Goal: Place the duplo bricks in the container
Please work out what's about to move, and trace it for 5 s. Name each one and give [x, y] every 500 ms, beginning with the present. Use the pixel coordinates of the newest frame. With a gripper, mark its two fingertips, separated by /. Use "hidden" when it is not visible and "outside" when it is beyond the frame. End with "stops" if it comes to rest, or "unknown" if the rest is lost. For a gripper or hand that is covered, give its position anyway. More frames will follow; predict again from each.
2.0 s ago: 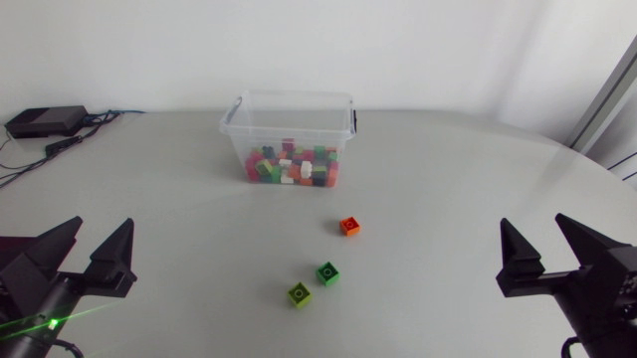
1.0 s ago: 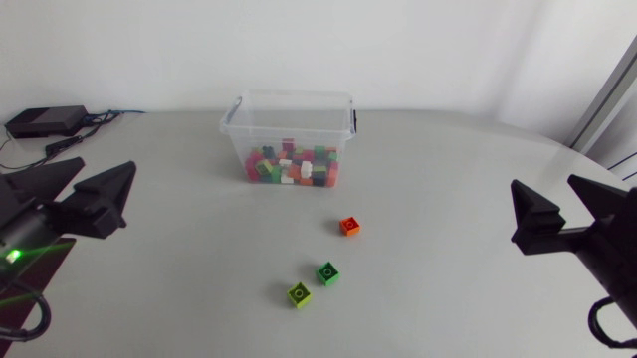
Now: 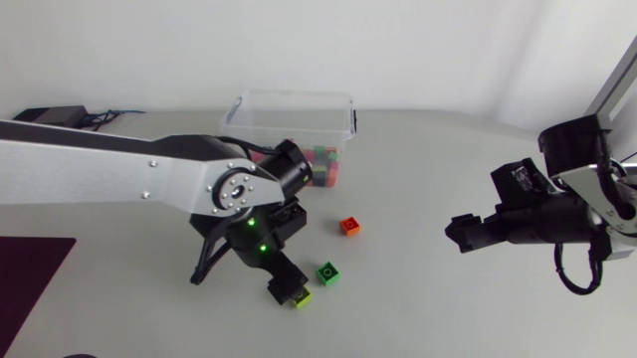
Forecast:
lime green duplo brick: [300, 295] [300, 295] [300, 298] [292, 294] [280, 236] [278, 178] [279, 123] [282, 111] [288, 153] [289, 154] hidden
orange duplo brick: [349, 226] [349, 226] [349, 226] [349, 226] [349, 226] [349, 220] [349, 214] [349, 211] [347, 200] [346, 131] [331, 108]
robot's left gripper: [259, 262]/[287, 297] [279, 275]/[304, 312] [294, 289]/[310, 311] [293, 291]/[302, 303] [278, 233]/[289, 242] [277, 159]/[289, 165] [276, 112]/[289, 115] [278, 85]/[290, 88] [246, 85]/[279, 89] [256, 135]/[293, 149] [287, 202]/[316, 231]
robot's right gripper: [441, 237]/[482, 227] [419, 227]/[457, 212] [396, 224]/[431, 210] [354, 234]/[386, 217] [337, 232]/[365, 217] [344, 233]/[360, 223] [348, 214]/[359, 208] [343, 220]/[354, 213] [338, 208]/[350, 200] [336, 123]/[349, 118] [324, 109]/[336, 106]

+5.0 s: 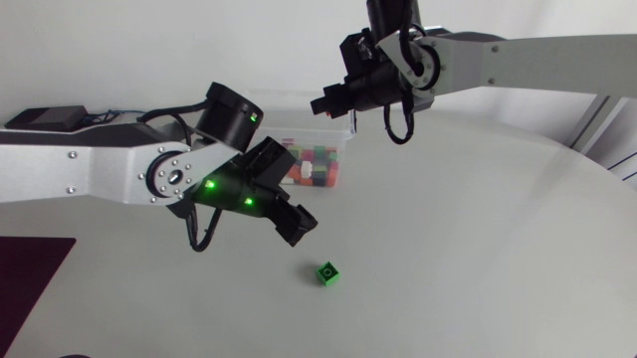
orange duplo brick: [331, 108] hidden [329, 153] hidden [318, 158] [318, 158] hidden hidden hidden [318, 158] [318, 158]
green duplo brick: [327, 273] [327, 273] [327, 273] hidden hidden hidden hidden hidden hidden [269, 68] [268, 90]
robot's left gripper: [287, 202]/[316, 231] [289, 229]/[316, 260] [297, 252]/[322, 286] [312, 264]/[336, 303] [314, 260]/[335, 294] [319, 271]/[329, 287] [311, 235]/[321, 247] [297, 170]/[309, 179] [275, 103]/[289, 110] [265, 75]/[279, 80] [268, 80]/[281, 83]
robot's right gripper: [324, 109]/[336, 106] [323, 103]/[334, 100] [311, 100]/[341, 93] [376, 91]/[415, 86] [426, 125]/[467, 119] [464, 148]/[510, 139] [508, 158]/[562, 149] [526, 184]/[590, 172] [513, 210]/[578, 194] [512, 220]/[576, 214] [503, 227]/[563, 220]

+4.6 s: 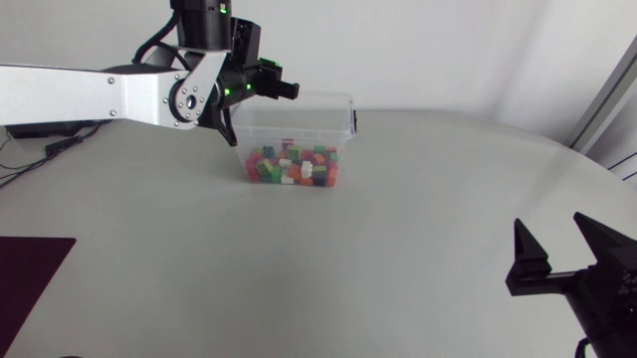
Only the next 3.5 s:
green duplo brick: [269, 68] [267, 95] [266, 122] [265, 144] stops
robot's left gripper: [264, 73]/[278, 77] [270, 83]/[283, 87] [265, 89]/[294, 98] [195, 46]/[241, 60] [128, 71]/[185, 85] [73, 113]/[138, 125] [52, 160]/[118, 168] [72, 206]/[129, 210]
robot's right gripper: [508, 223]/[570, 217] [502, 226]/[563, 220] [500, 227]/[561, 220] [500, 227]/[561, 219] [500, 227]/[561, 219] [501, 227]/[562, 219] [501, 227]/[562, 219] [499, 225]/[557, 222]

